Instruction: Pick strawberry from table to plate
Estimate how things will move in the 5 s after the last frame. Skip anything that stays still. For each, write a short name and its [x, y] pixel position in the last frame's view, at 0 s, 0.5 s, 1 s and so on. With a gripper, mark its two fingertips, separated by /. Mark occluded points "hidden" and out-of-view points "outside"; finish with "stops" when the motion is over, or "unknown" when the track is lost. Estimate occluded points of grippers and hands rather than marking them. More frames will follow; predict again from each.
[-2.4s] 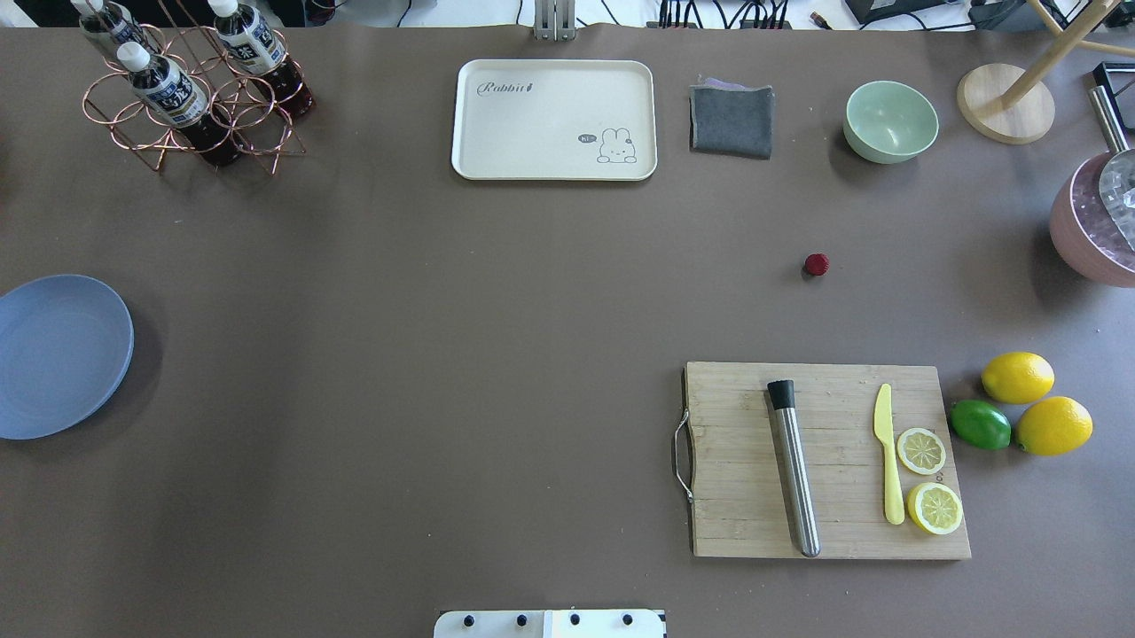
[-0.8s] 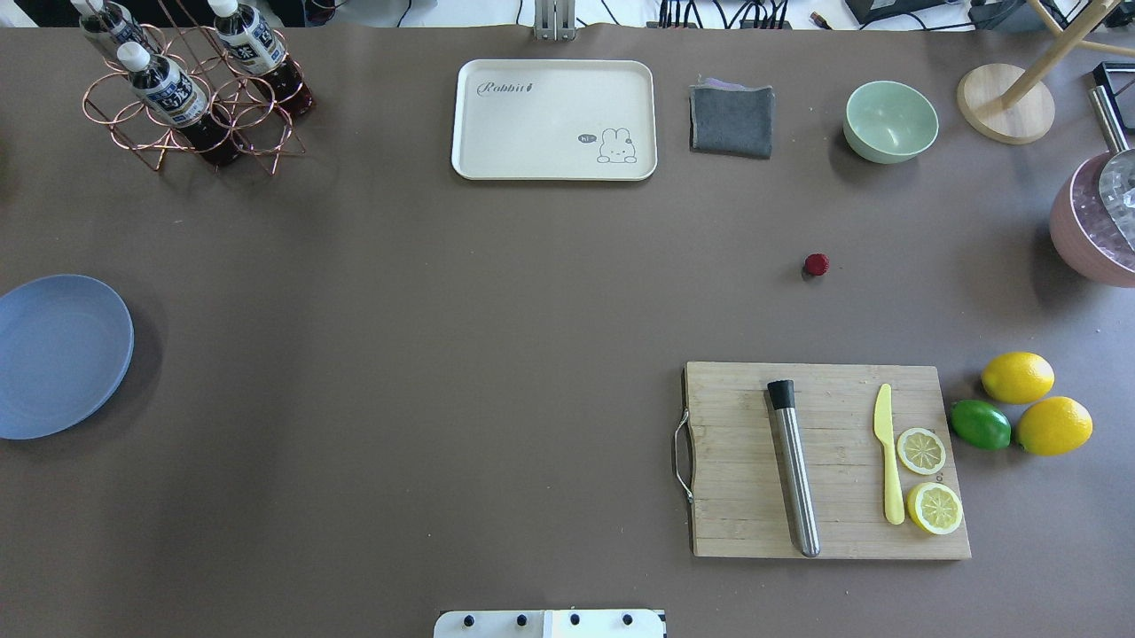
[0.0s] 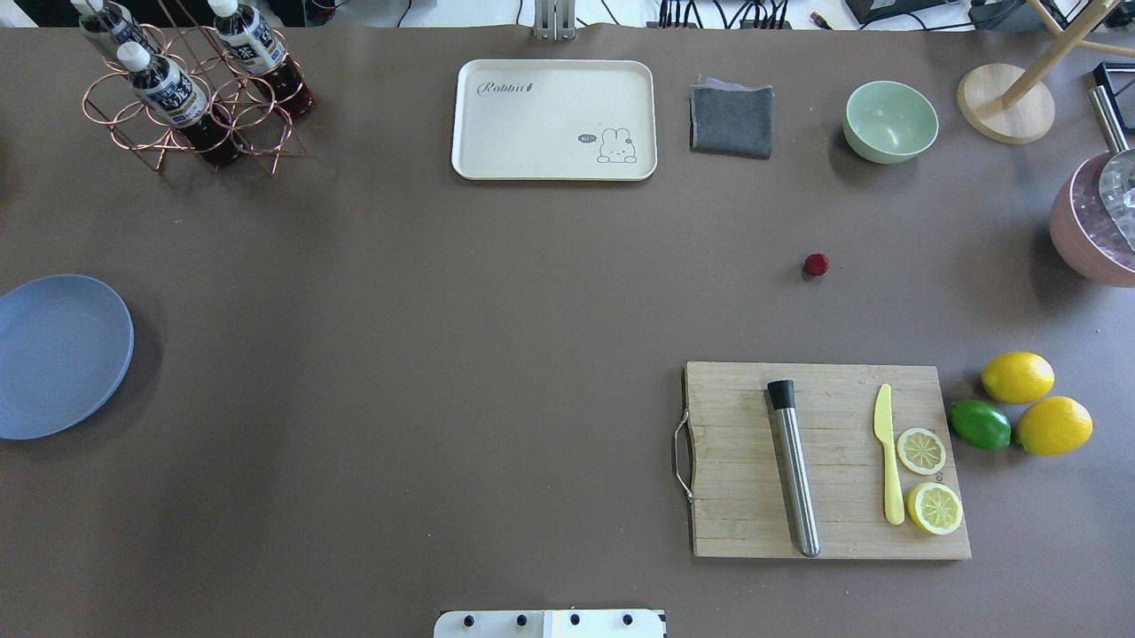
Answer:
blue plate: [43, 356] [43, 356] [43, 356] [43, 356] [43, 356] [43, 356] [43, 356] [43, 356] [51, 349] [99, 332] [208, 313]
robot's left gripper: outside outside outside outside outside outside outside outside/[1, 336] outside outside [85, 301]/[87, 301]

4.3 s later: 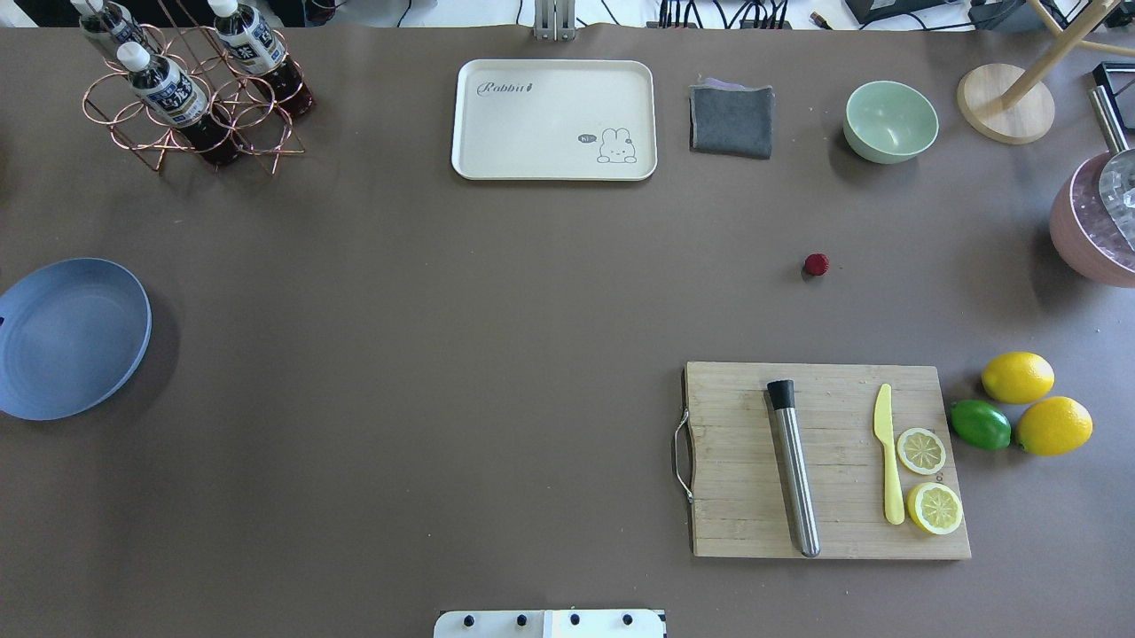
blue plate: [62, 339] [171, 319] [307, 317] [500, 350] [549, 374] [565, 379] stops
red strawberry: [816, 266] [816, 266] [816, 266] [816, 266] [816, 266] [816, 266] [816, 266] [816, 266] [816, 266] [816, 266] [780, 262]
robot's left gripper: outside [30, 303]/[33, 303] [233, 320]/[235, 319] [418, 359]/[421, 359] [474, 389]/[477, 388] [481, 392]/[484, 392] [465, 395]/[497, 387] [453, 394]/[499, 383] [450, 392]/[496, 380] [448, 392]/[497, 381] [432, 383]/[495, 373]
robot's right gripper: outside outside outside outside [1008, 230]/[1072, 223] [891, 243]/[950, 238] [824, 254]/[882, 248] [797, 259]/[855, 251] [795, 264]/[846, 256] [804, 266]/[823, 263] [773, 250]/[793, 248]

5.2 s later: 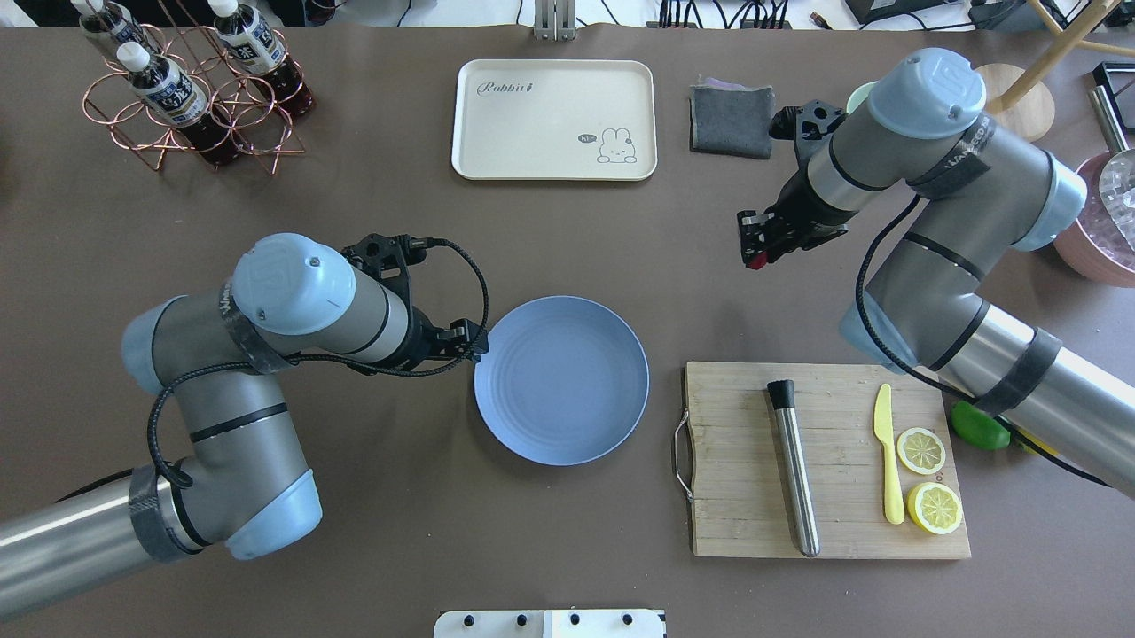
red strawberry: [755, 259] [629, 331] [572, 370] [564, 383] stops
robot's left gripper: [410, 368]/[474, 356] [326, 327]/[395, 319] [274, 299]/[344, 293] [265, 293]/[336, 287] [266, 293]/[336, 287] [266, 293]/[336, 287] [246, 273]/[318, 263] [84, 225]/[160, 223] outside outside outside
robot's right gripper: [741, 259]/[761, 259] [601, 331]/[624, 332] [546, 382]/[569, 383] [551, 385]/[574, 386] [554, 383]/[576, 384] [545, 382]/[584, 383] [550, 341]/[618, 348] [737, 243]/[804, 249] [1046, 228]/[1106, 215] outside outside

